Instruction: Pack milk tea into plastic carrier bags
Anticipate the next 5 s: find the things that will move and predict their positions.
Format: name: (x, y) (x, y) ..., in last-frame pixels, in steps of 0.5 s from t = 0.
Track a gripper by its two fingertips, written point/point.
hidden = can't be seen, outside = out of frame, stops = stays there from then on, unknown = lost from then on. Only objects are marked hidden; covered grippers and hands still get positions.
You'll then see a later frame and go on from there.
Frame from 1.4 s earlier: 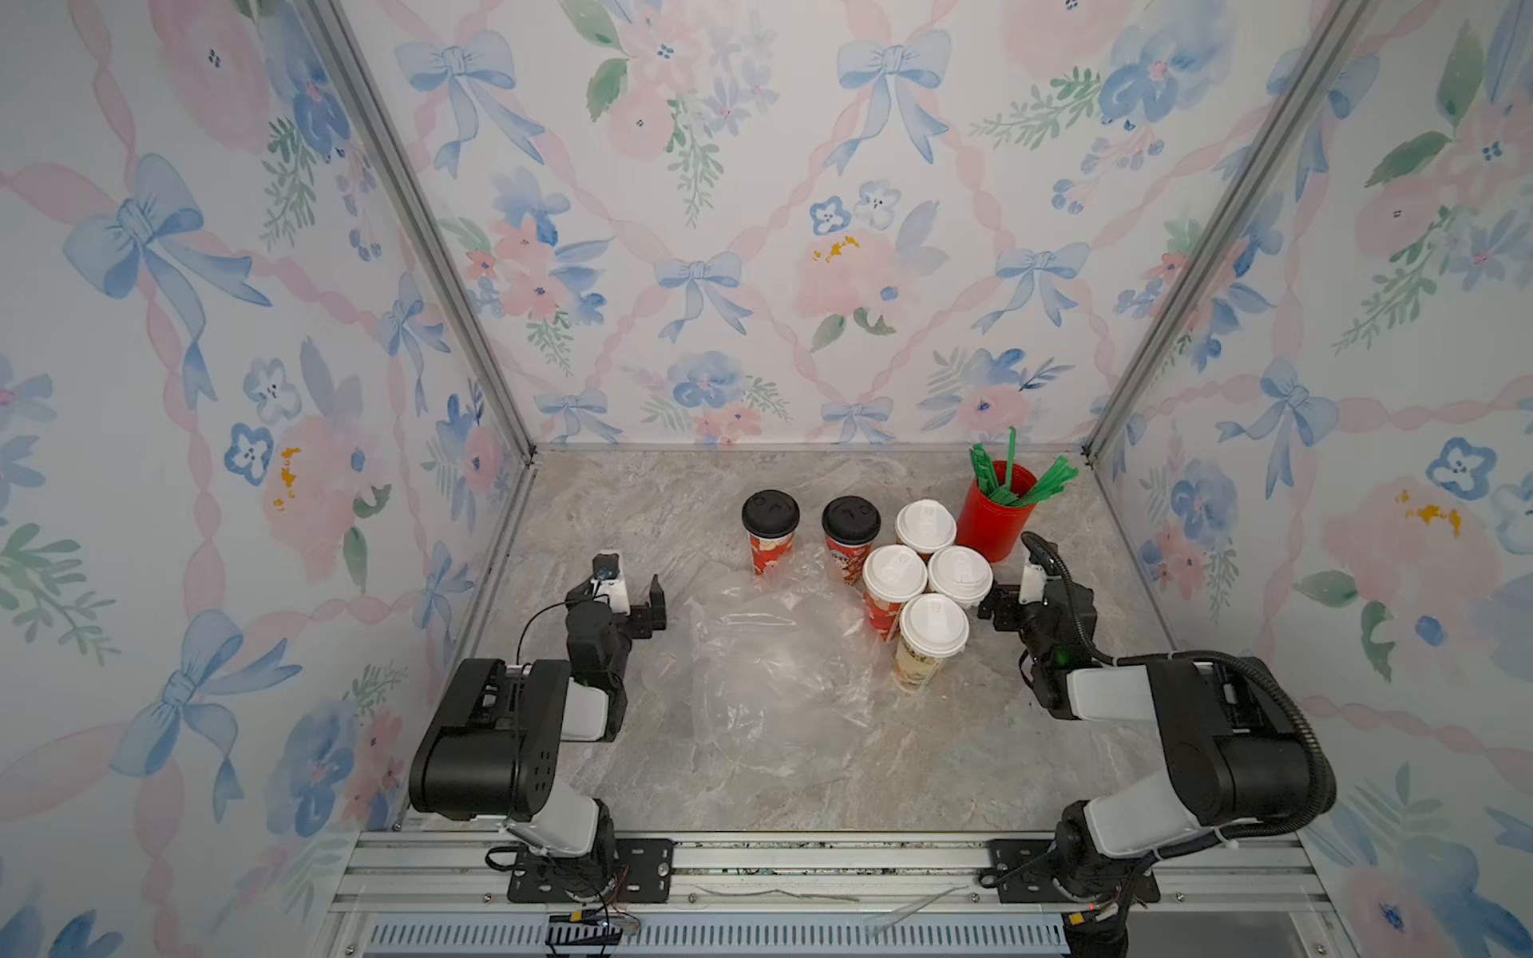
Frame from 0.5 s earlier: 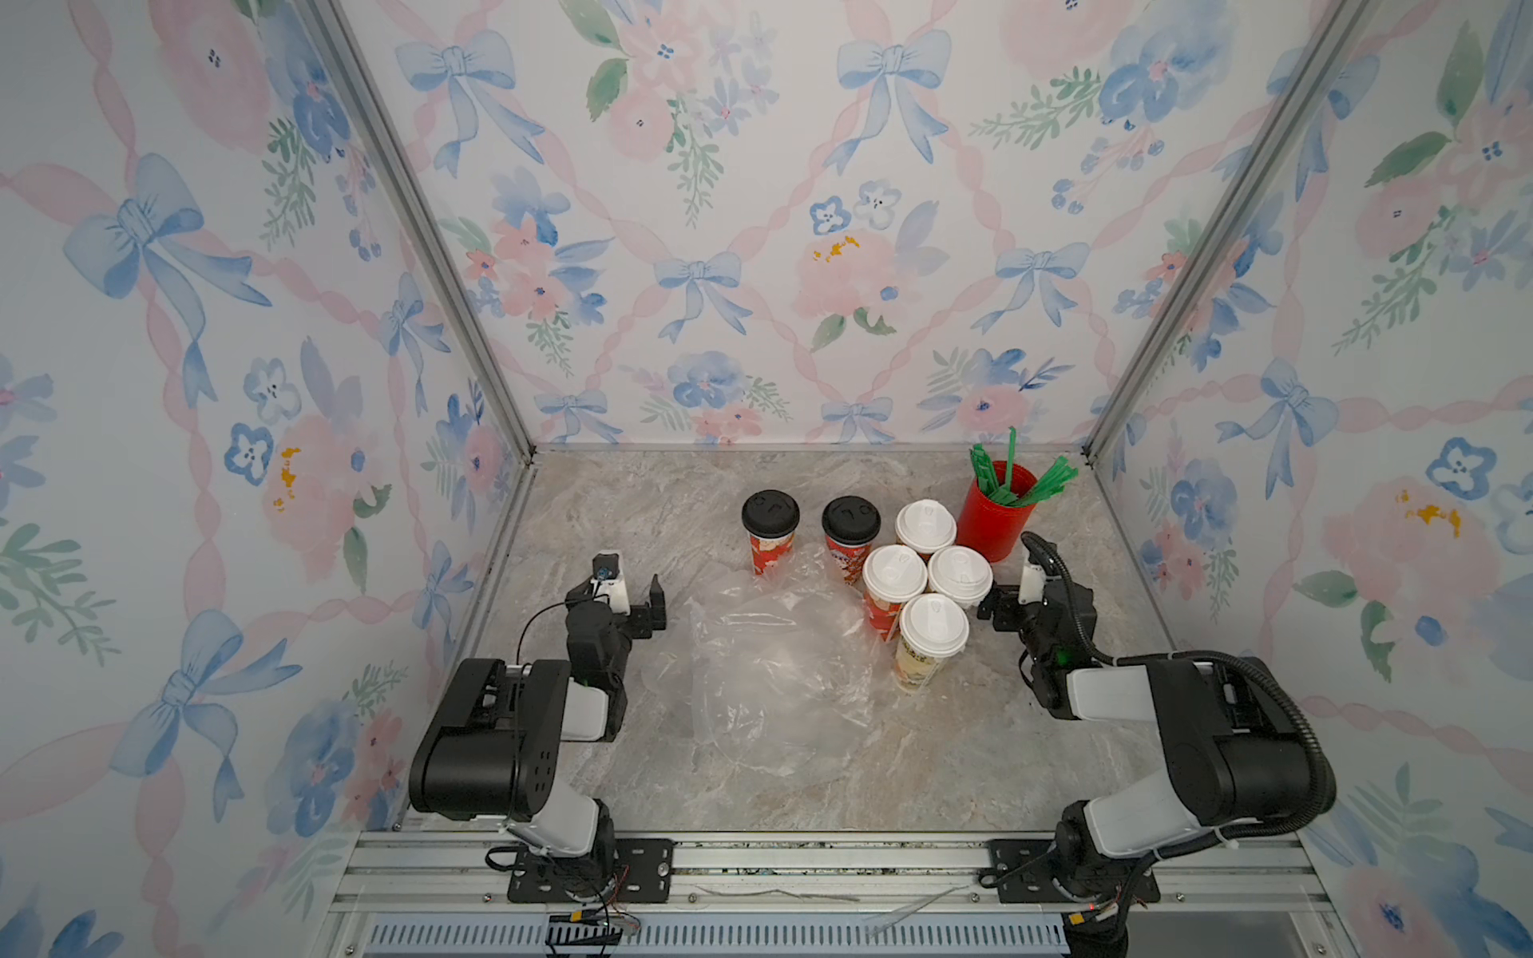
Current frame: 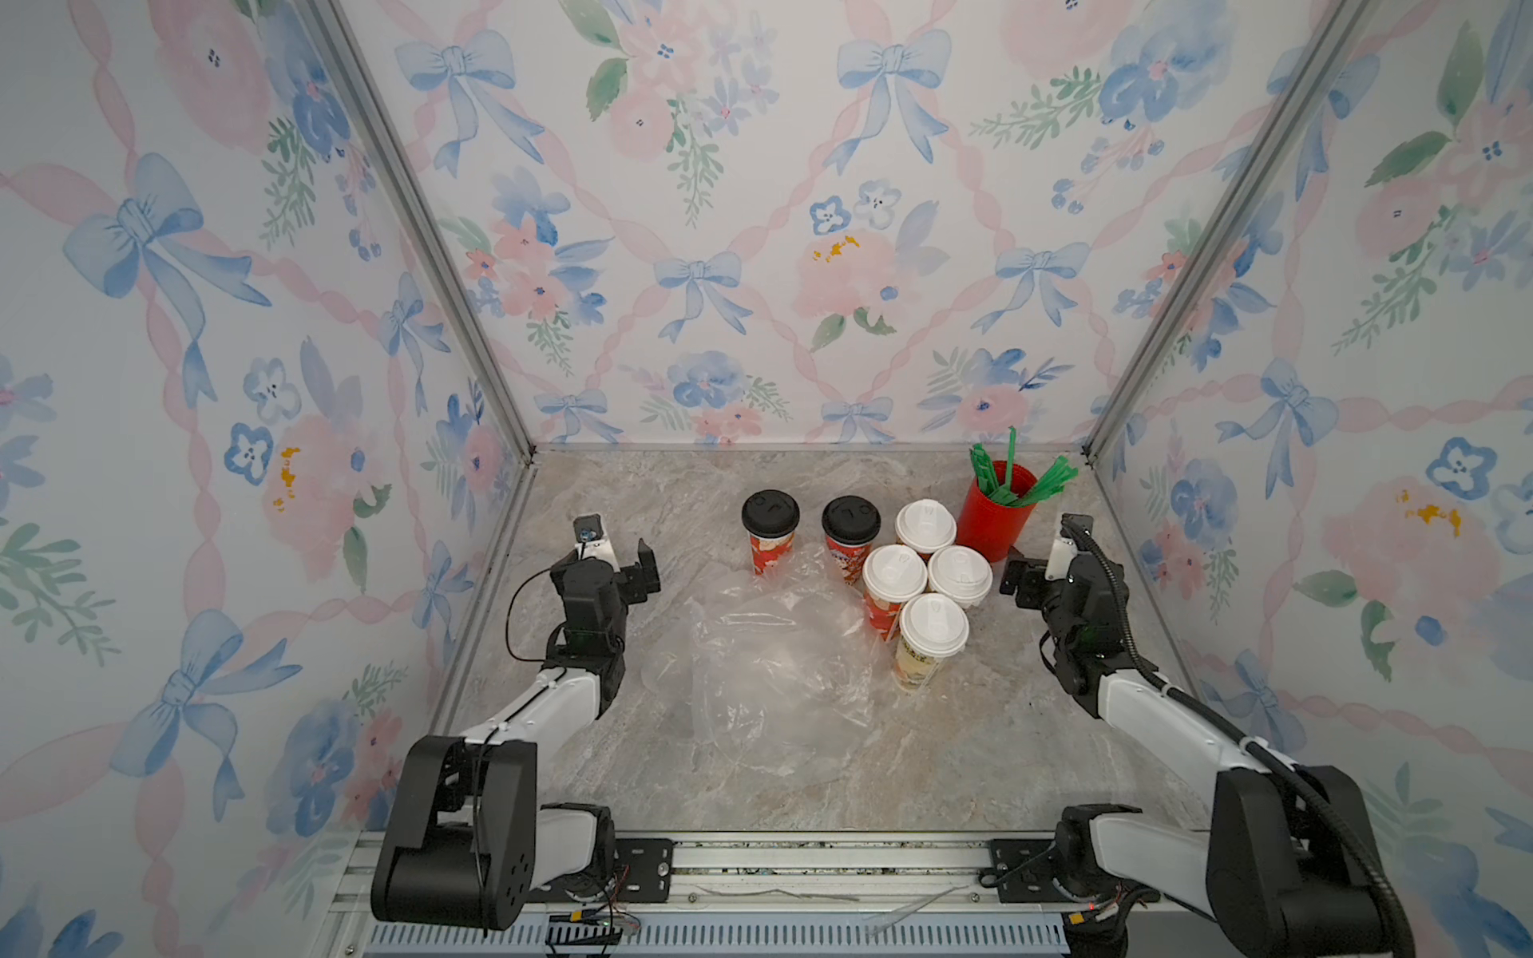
clear plastic carrier bag: (776, 666) (776, 666) (776, 666) (765, 644) (684, 566) (648, 522) (654, 508) (654, 508) (654, 508) (649, 512) (665, 540)
stack of clear plastic bags: (771, 666) (771, 666) (771, 666) (758, 643) (677, 561) (645, 518) (654, 498) stops
robot's left gripper: (583, 552)/(642, 543) (664, 547)/(716, 545) (818, 654)/(862, 675) (790, 696)/(831, 708) (678, 627)/(719, 623) (641, 566)/(677, 559) (651, 512)/(682, 506) (663, 487)/(694, 483) (690, 507)/(710, 503) (683, 491)/(686, 490) (660, 493)/(661, 493)
robot's right gripper: (1013, 550)/(1076, 557) (1022, 522)/(1087, 531) (885, 588)/(935, 572) (874, 602)/(924, 587) (880, 597)/(932, 582) (878, 594)/(930, 580) (880, 593)/(932, 579) (881, 591)/(933, 578) (881, 592)/(933, 578) (881, 591)/(933, 578) (850, 582)/(898, 569)

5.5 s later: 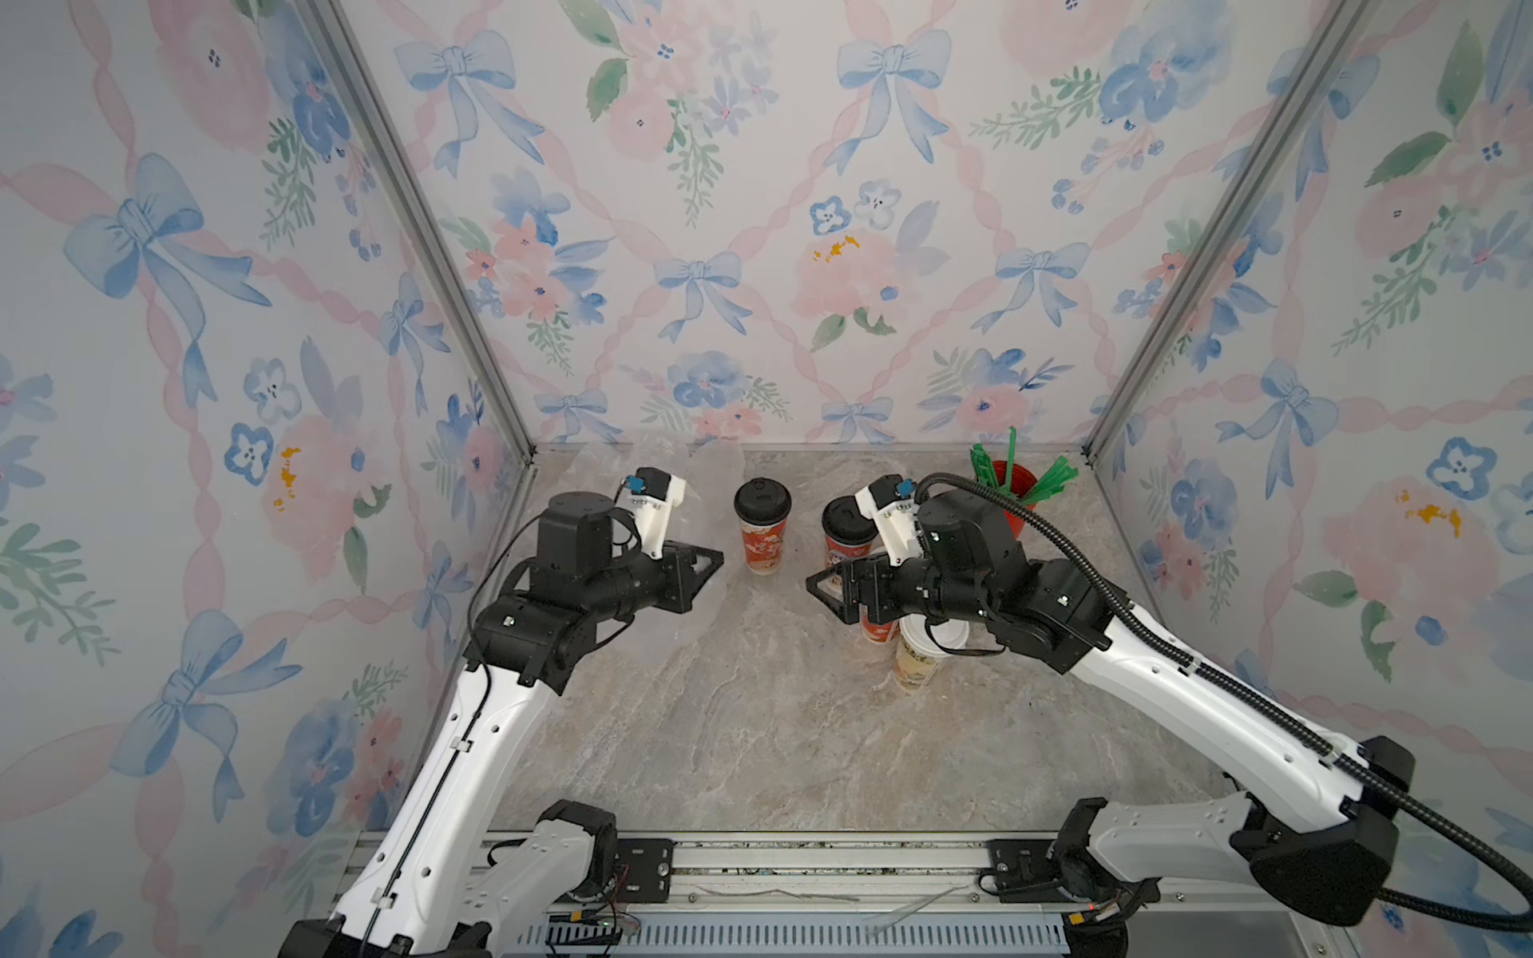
clear plastic carrier bag: (707, 599) (786, 618) (791, 622) (790, 620) (783, 613) (771, 612) (751, 631) (741, 639) (748, 633) (760, 625) (778, 623)
robot's left gripper: (725, 561)/(725, 561) (796, 631)/(796, 631) (798, 632)/(798, 633) (772, 611)/(783, 613) (740, 596)/(740, 596) (742, 597)/(742, 597) (746, 601)/(746, 601) (744, 603)/(744, 603) (737, 599)/(737, 599) (731, 603)/(743, 602) (747, 625)/(791, 628)
robot's right gripper: (808, 585)/(852, 574) (790, 588)/(829, 584) (788, 599)/(800, 599) (800, 599)/(802, 599) (827, 606)/(829, 606) (800, 610)/(843, 610) (751, 611)/(801, 622) (740, 612)/(789, 613) (746, 646)/(770, 646) (794, 638)/(795, 638) (794, 643)/(796, 643)

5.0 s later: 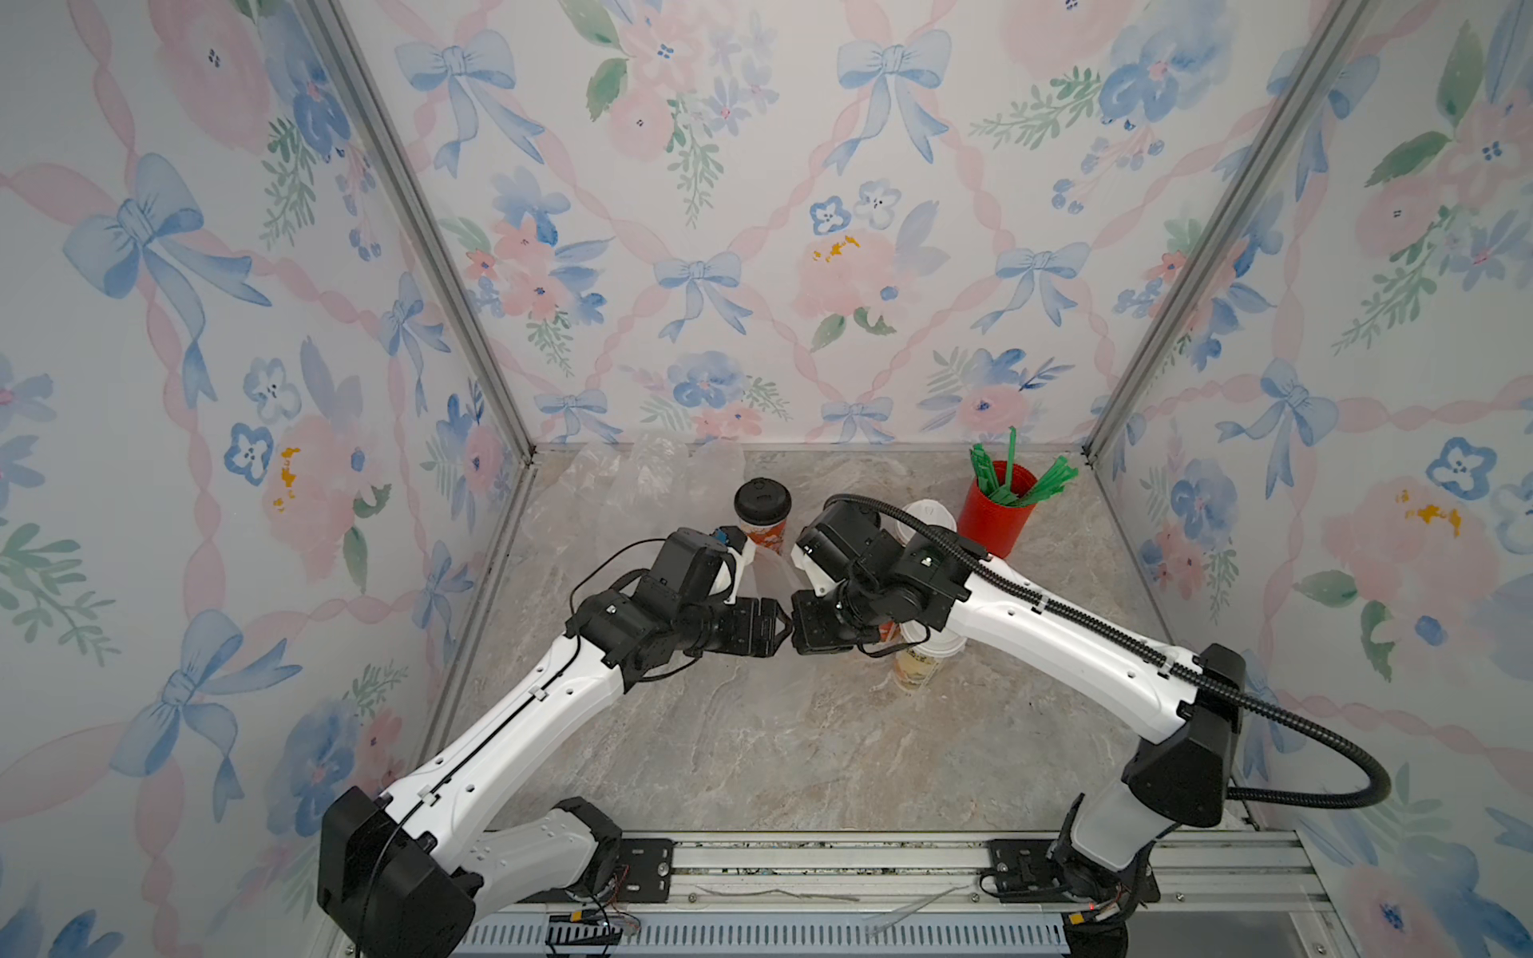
robot's left gripper: (747, 625)/(791, 628) (770, 648)/(781, 650) (736, 655)/(738, 655) (719, 655)/(725, 657) (720, 624)/(758, 632) (737, 600)/(762, 600) (722, 623)/(747, 623) (751, 620)/(753, 621) (750, 615)/(750, 615) stops
robot's right gripper: (794, 643)/(796, 643) (799, 642)/(800, 642) (848, 633)/(849, 633) (874, 632)/(875, 631) (855, 641)/(856, 641) (838, 639)/(853, 639) (834, 640)/(856, 639) (836, 625)/(863, 624) (849, 608)/(881, 606) (873, 603)/(916, 598) (922, 617)/(980, 616)

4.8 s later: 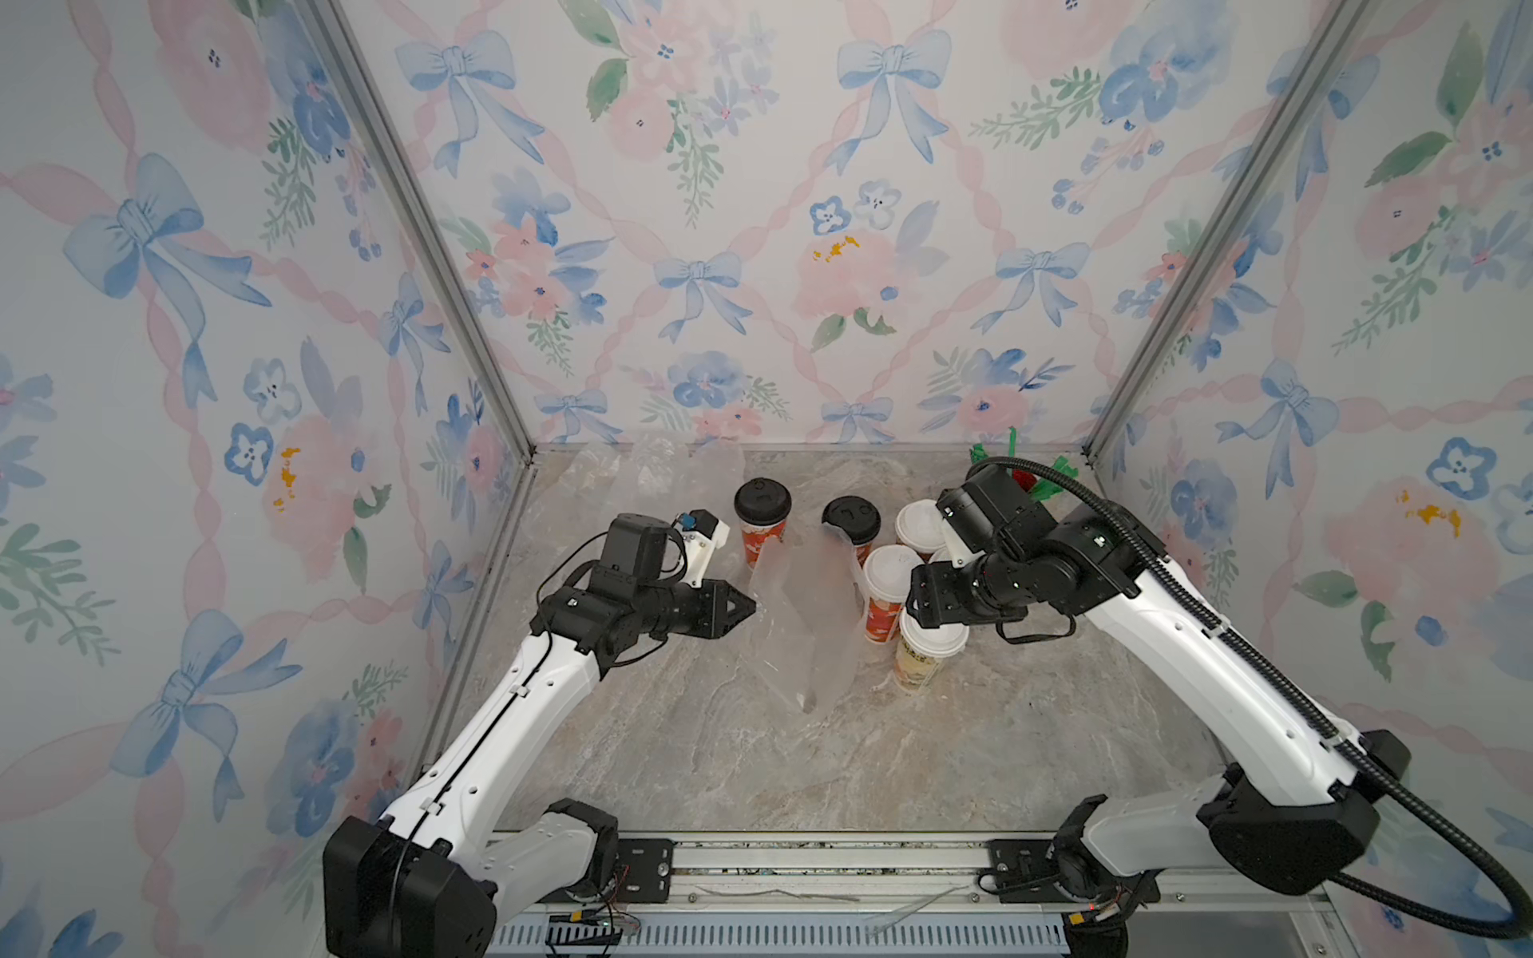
cream milk tea cup with white lid: (927, 639) (927, 639) (927, 639) (927, 639) (927, 639) (930, 636) (942, 620) (955, 604) (946, 569) (903, 548) (876, 584)
clear plastic carrier bag: (802, 613) (804, 613) (807, 613) (810, 613) (810, 613) (812, 614) (824, 620) (836, 626) (846, 630) stops
robot's left gripper: (749, 607)/(755, 608) (757, 606)/(757, 606) (758, 610)/(758, 610) (762, 610)/(762, 610) (763, 610)/(763, 610) (763, 610)/(763, 610) (766, 613)/(766, 613) (783, 620)/(783, 620) (795, 622)/(795, 622) stops
robot's right gripper: (911, 607)/(963, 603) (915, 619)/(976, 618) (917, 617)/(975, 617) (908, 619)/(964, 619) (909, 621)/(962, 620) (910, 625)/(964, 622) (917, 628)/(964, 625) (939, 595)/(990, 594) (953, 549)/(1006, 550) (915, 522)/(966, 519) (874, 576)/(923, 568)

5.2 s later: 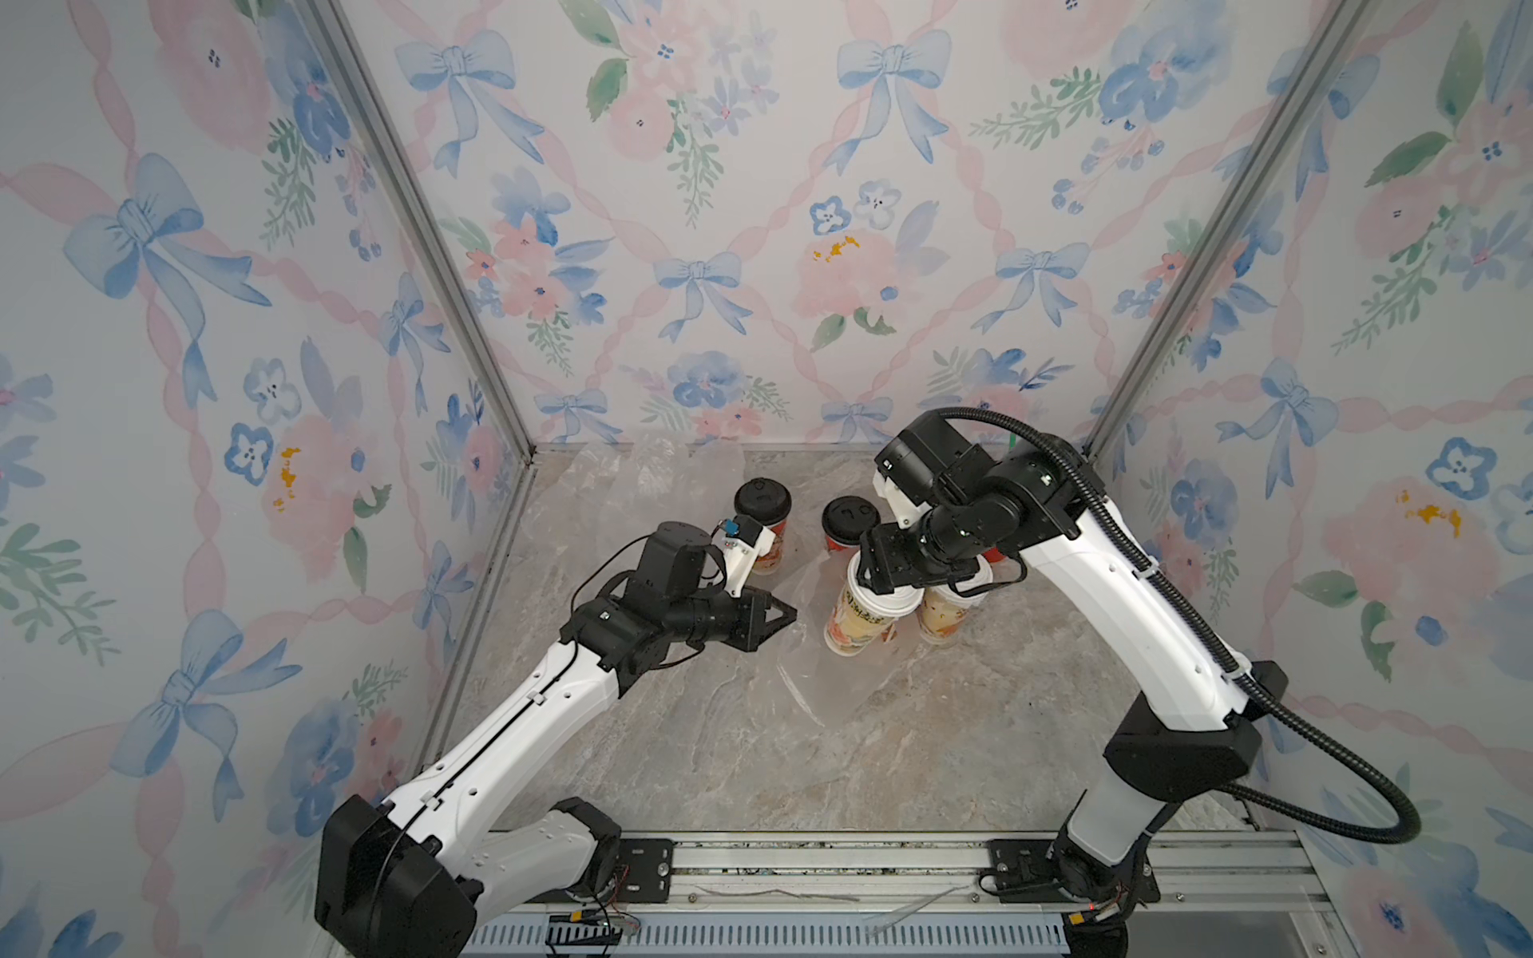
cream milk tea cup with white lid: (870, 606) (832, 589) (806, 587) (787, 595) (787, 604) (792, 613) (798, 618) (806, 615) (812, 609) (808, 603) (816, 562)
clear plastic carrier bag: (841, 642) (825, 642) (795, 647) (755, 655) (752, 658) (758, 660) (762, 661) (759, 655) (760, 632) (772, 598) (776, 592)
robot's left gripper: (796, 616)/(796, 616) (792, 621)/(792, 621) (701, 586)/(735, 585) (662, 649)/(685, 641) (668, 644)/(703, 630) (715, 616)/(755, 597) (732, 622)/(765, 604) (764, 604)/(764, 604) (795, 560)/(795, 560) (781, 550)/(781, 550) (771, 584)/(771, 584)
robot's right gripper: (862, 579)/(910, 571) (819, 564)/(865, 558) (796, 559)/(839, 555) (783, 564)/(826, 560) (780, 568)/(822, 564) (788, 590)/(830, 585) (794, 589)/(836, 585) (805, 591)/(847, 587) (814, 580)/(855, 579) (809, 575)/(850, 576) (820, 548)/(861, 551)

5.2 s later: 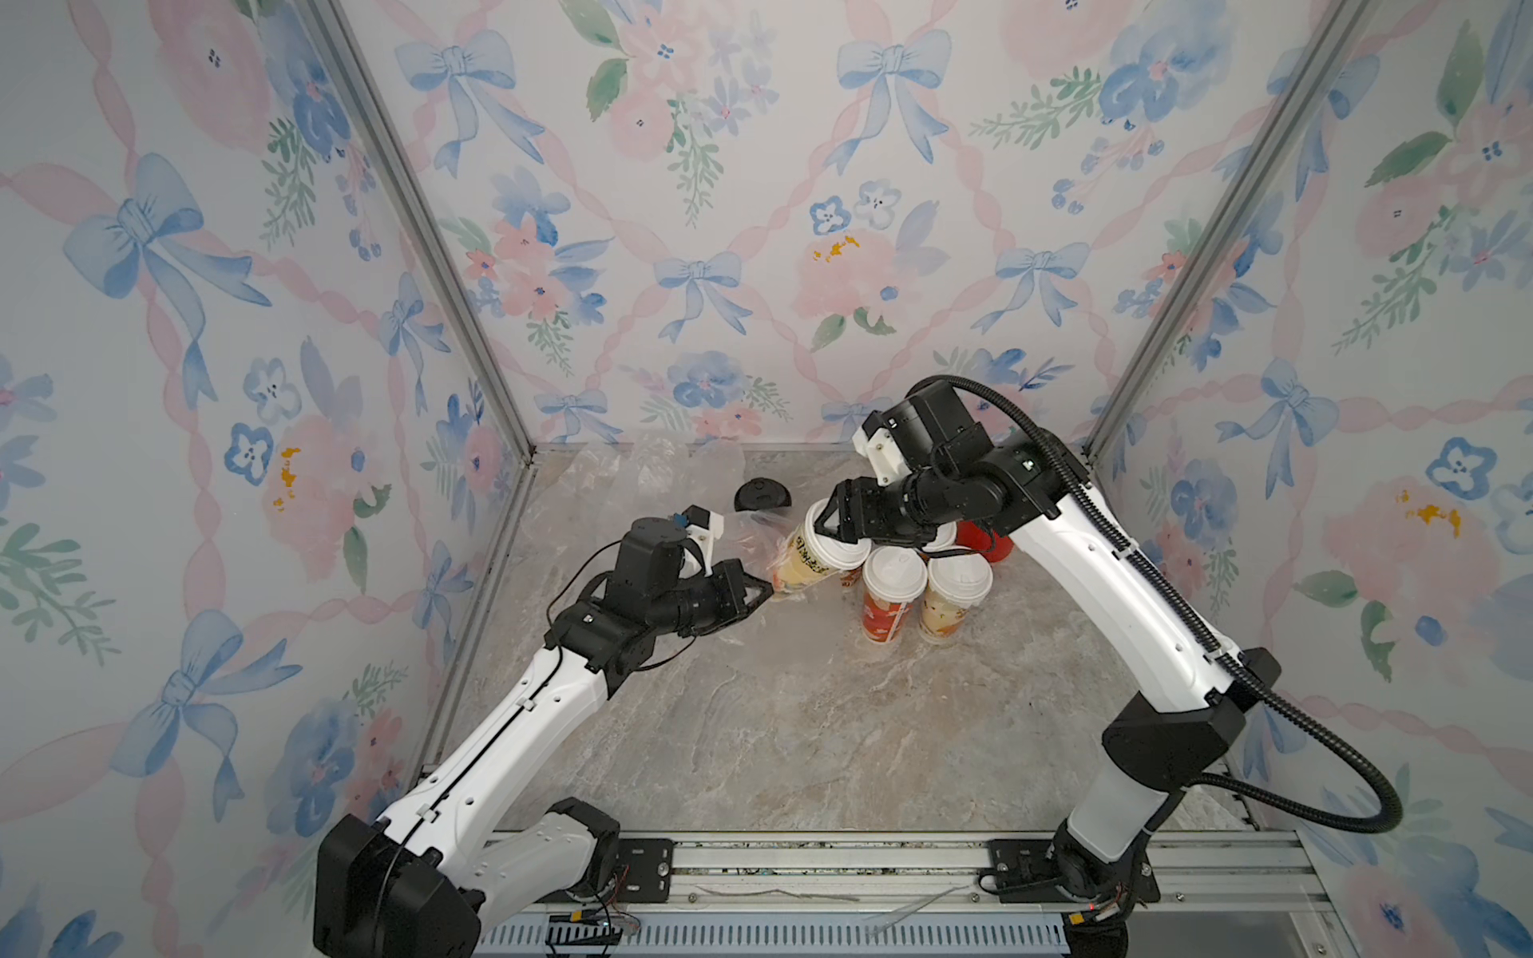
cream milk tea cup with white lid: (819, 546) (811, 547) (807, 562) (816, 579) (833, 588) (843, 597) (842, 603) (840, 610) (838, 620) (837, 631) (836, 637)
clear plastic carrier bag: (778, 589) (791, 603) (810, 605) (812, 617) (838, 634) (854, 649) (853, 658) (847, 659) (840, 654) (833, 650) (829, 647)
robot's left gripper: (772, 590)/(772, 590) (784, 595)/(784, 595) (788, 566)/(788, 566) (782, 579)/(782, 579) (761, 631)/(780, 629) (729, 664)/(768, 656) (781, 707)/(790, 705) (793, 731)/(793, 731) (784, 735)/(785, 735) (787, 684)/(789, 684) (756, 677)/(759, 677)
robot's right gripper: (821, 525)/(863, 529) (815, 520)/(856, 525) (799, 545)/(840, 548) (817, 544)/(860, 544) (834, 555)/(878, 550) (832, 578)/(876, 571) (834, 577)/(879, 571) (828, 582)/(872, 577) (824, 618)/(866, 610) stops

